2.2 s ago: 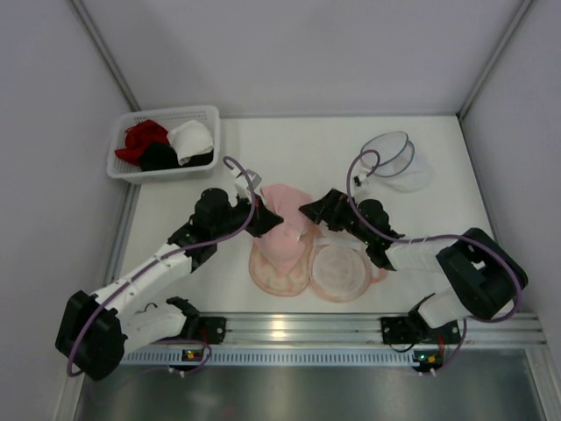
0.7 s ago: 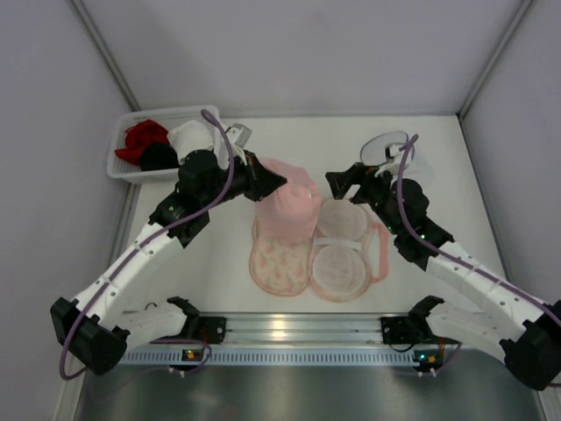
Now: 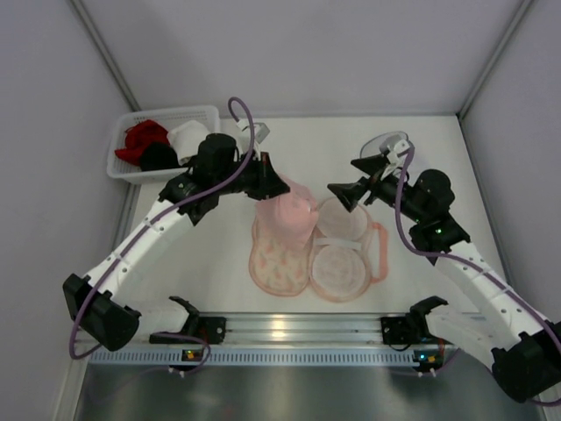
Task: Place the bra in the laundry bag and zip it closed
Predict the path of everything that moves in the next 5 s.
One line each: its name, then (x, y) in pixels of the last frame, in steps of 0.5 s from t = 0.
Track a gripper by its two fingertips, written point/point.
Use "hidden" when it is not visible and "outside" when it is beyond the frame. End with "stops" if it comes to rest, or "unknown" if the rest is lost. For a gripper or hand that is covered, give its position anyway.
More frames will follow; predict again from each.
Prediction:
pink bra: (287, 210) (287, 204) (287, 197) (290, 193) (294, 188) (296, 184) (297, 187) (302, 192) (296, 194) (293, 197) (292, 200)
robot's left gripper: (289, 189)/(289, 189) (283, 176)/(284, 176) (289, 176)/(289, 176) (289, 171)/(289, 171) (256, 166)/(284, 169) (258, 175)/(285, 187) (235, 143)/(268, 153) (253, 180)/(275, 167) (273, 171)/(279, 166) (257, 168)/(261, 167) (258, 177)/(262, 176)
robot's right gripper: (329, 184)/(351, 162) (317, 190)/(329, 190) (300, 182)/(310, 188) (299, 177)/(301, 178) (300, 171)/(300, 171) (299, 171)/(299, 171) (294, 175)/(294, 175) (297, 182)/(297, 182) (289, 182)/(289, 182) (294, 180)/(307, 182) (309, 183)/(326, 183)

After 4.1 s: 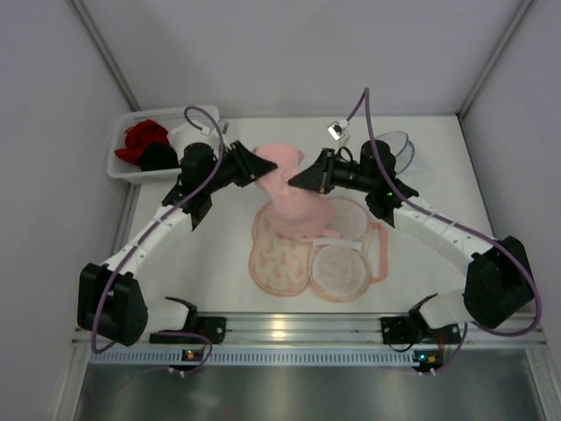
pink bra: (294, 194) (292, 197) (291, 201) (289, 213) (284, 228) (281, 242) (289, 257) (298, 272) (304, 282) stops
peach patterned clamshell laundry bag: (316, 250) (316, 250) (316, 250) (316, 250) (316, 250) (317, 252) (321, 256) (325, 261) stops
robot's left gripper: (273, 166)/(276, 164) (256, 182)/(260, 181) (266, 172)/(270, 171) (269, 182)/(273, 179) (261, 188)/(264, 188) (267, 199)/(268, 200) (286, 223)/(287, 224) (293, 249)/(305, 278) (290, 250)/(309, 282) (250, 235)/(279, 235) (258, 261)/(284, 260)
robot's right gripper: (290, 181)/(290, 181) (300, 179)/(314, 181) (316, 183)/(335, 184) (343, 175)/(364, 179) (333, 191)/(352, 192) (304, 208)/(312, 206) (332, 187)/(351, 192) (333, 200)/(353, 205) (315, 217)/(335, 216) (296, 248)/(316, 241) (303, 256)/(310, 254)

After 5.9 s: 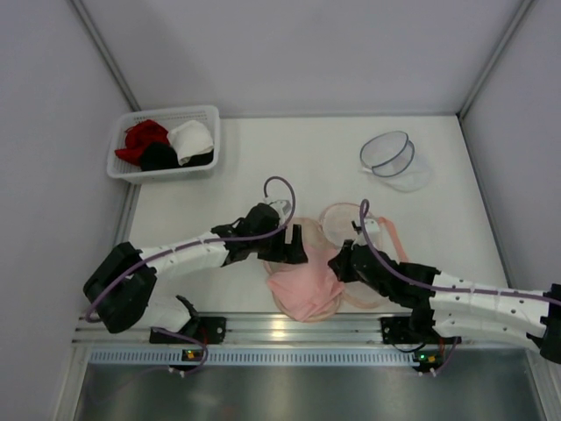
pink bra: (307, 282) (308, 265) (309, 247) (310, 238) (311, 243) (316, 248) (323, 254) (343, 274) (345, 274) (339, 261) (337, 258)
peach patterned clamshell laundry bag: (334, 262) (336, 261) (338, 260) (342, 262) (347, 266) (349, 267) (352, 269) (367, 277) (368, 277) (367, 269) (366, 267)
robot's left gripper: (283, 258)/(307, 261) (285, 260)/(307, 263) (299, 258)/(300, 258) (296, 207)/(297, 207) (288, 220)/(305, 223) (286, 218)/(308, 223) (298, 231)/(318, 238) (319, 261)/(334, 273) (297, 254)/(316, 261) (290, 237)/(307, 238) (270, 213)/(288, 213)
robot's right gripper: (329, 262)/(329, 262) (333, 283)/(333, 283) (344, 280)/(344, 280) (341, 248)/(341, 248) (336, 266)/(337, 266) (331, 241)/(358, 242) (357, 227)/(381, 232) (359, 237)/(378, 244) (354, 225)/(377, 234) (369, 179)/(395, 191) (390, 156)/(416, 169)

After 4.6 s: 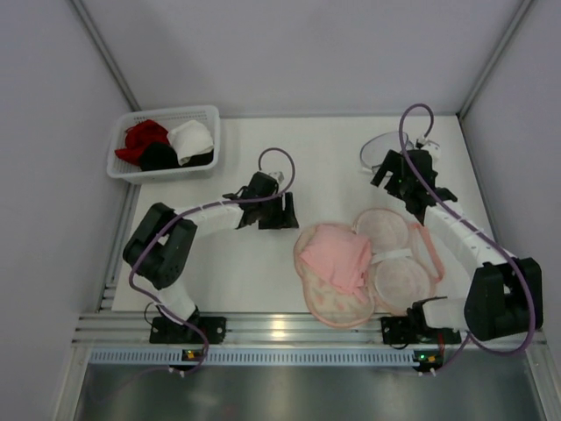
pink bra: (337, 258) (337, 258) (337, 258) (337, 257) (313, 226) (274, 180) (269, 172) stops
peach patterned clamshell laundry bag: (366, 267) (366, 267) (366, 267) (366, 266) (337, 240) (297, 192) (294, 182) stops
white mesh laundry bag with grey zip: (396, 161) (396, 161) (396, 161) (396, 161) (396, 161) (396, 161) (396, 161) (395, 162) (397, 189) (399, 203) (391, 209)
robot's left gripper: (281, 228)/(298, 227) (273, 215)/(291, 216) (291, 228)/(306, 234) (298, 235)/(302, 237) (289, 202)/(289, 202) (255, 155)/(255, 155) (243, 147)/(256, 144) (267, 105)/(290, 106) (355, 174)/(374, 187) (371, 189)/(390, 204) (368, 192)/(369, 192)
robot's right gripper: (377, 176)/(403, 189) (393, 154)/(419, 168) (397, 154)/(424, 168) (399, 151)/(425, 165) (405, 154)/(431, 169) (402, 138)/(426, 152) (409, 151)/(417, 155) (414, 161)/(414, 161) (412, 188)/(412, 188) (410, 203)/(410, 203) (408, 211)/(408, 211)

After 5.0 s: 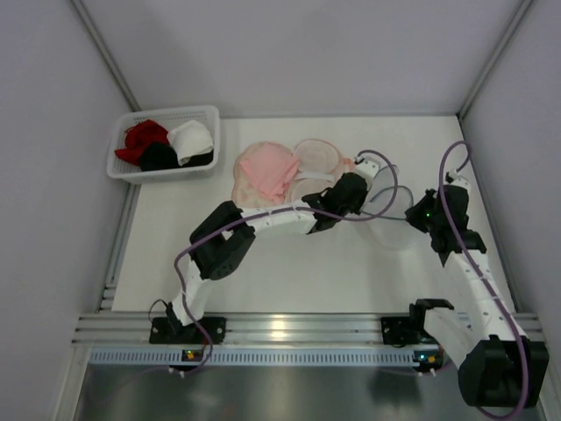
pink bra: (269, 172) (269, 172) (269, 172) (269, 172) (269, 172) (269, 173) (270, 172) (272, 171) (271, 168) (273, 159) (273, 168)
peach patterned clamshell laundry bag: (294, 182) (294, 182) (294, 182) (294, 182) (294, 182) (294, 182) (294, 182) (296, 181) (295, 187) (298, 192) (297, 193)
white mesh laundry bag with grey zip: (390, 210) (327, 206) (281, 233) (267, 238) (260, 238) (253, 238) (249, 238) (250, 238) (250, 236) (248, 234) (246, 231)
robot's left gripper: (360, 193)/(360, 193) (287, 193)/(287, 193) (243, 227)/(243, 227) (228, 231)/(228, 231) (212, 228)/(212, 228) (215, 228)/(215, 228) (215, 227)/(215, 227) (219, 225)/(219, 225) (220, 224)/(220, 224) (220, 222)/(220, 222) (220, 218)/(220, 218)
robot's right gripper: (407, 212)/(407, 212) (358, 230)/(361, 230) (334, 211)/(353, 213) (304, 175)/(326, 175) (259, 138)/(277, 128) (272, 158)/(285, 149) (268, 167)/(283, 158) (272, 167)/(283, 160) (278, 172)/(278, 172) (279, 141)/(279, 141) (287, 163)/(287, 163)

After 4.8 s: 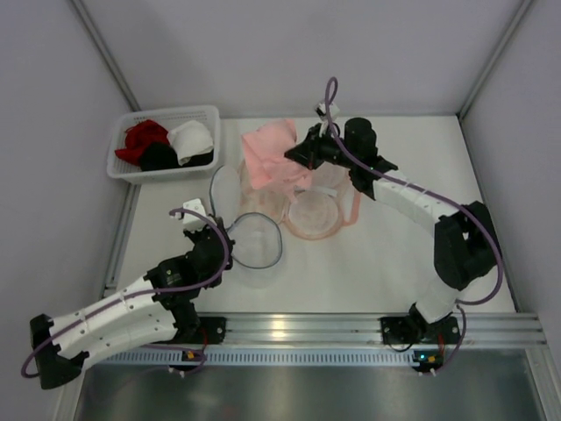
pink bra: (275, 159) (269, 186) (263, 214) (257, 241) (253, 246) (267, 244) (298, 234) (305, 233) (280, 214) (275, 216) (270, 221)
white mesh laundry bag with grey zip: (246, 232) (246, 231) (246, 230) (245, 230) (243, 226) (258, 217) (291, 200) (294, 198) (266, 194) (249, 198) (245, 201)
robot's left gripper: (219, 219)/(219, 219) (221, 216)/(221, 216) (223, 216)/(224, 216) (227, 218)/(227, 218) (223, 223)/(223, 223) (259, 212)/(259, 212) (297, 188)/(297, 188) (286, 208)/(286, 208) (260, 214)/(260, 214) (243, 215)/(243, 215) (234, 214)/(234, 214)
robot's right gripper: (285, 153)/(285, 153) (280, 197)/(280, 197) (270, 227)/(270, 227) (254, 237)/(254, 237) (244, 241)/(244, 241) (267, 234)/(267, 234) (309, 211)/(309, 211) (304, 218)/(304, 218) (279, 191)/(279, 191) (258, 193)/(280, 191) (279, 173)/(300, 168)

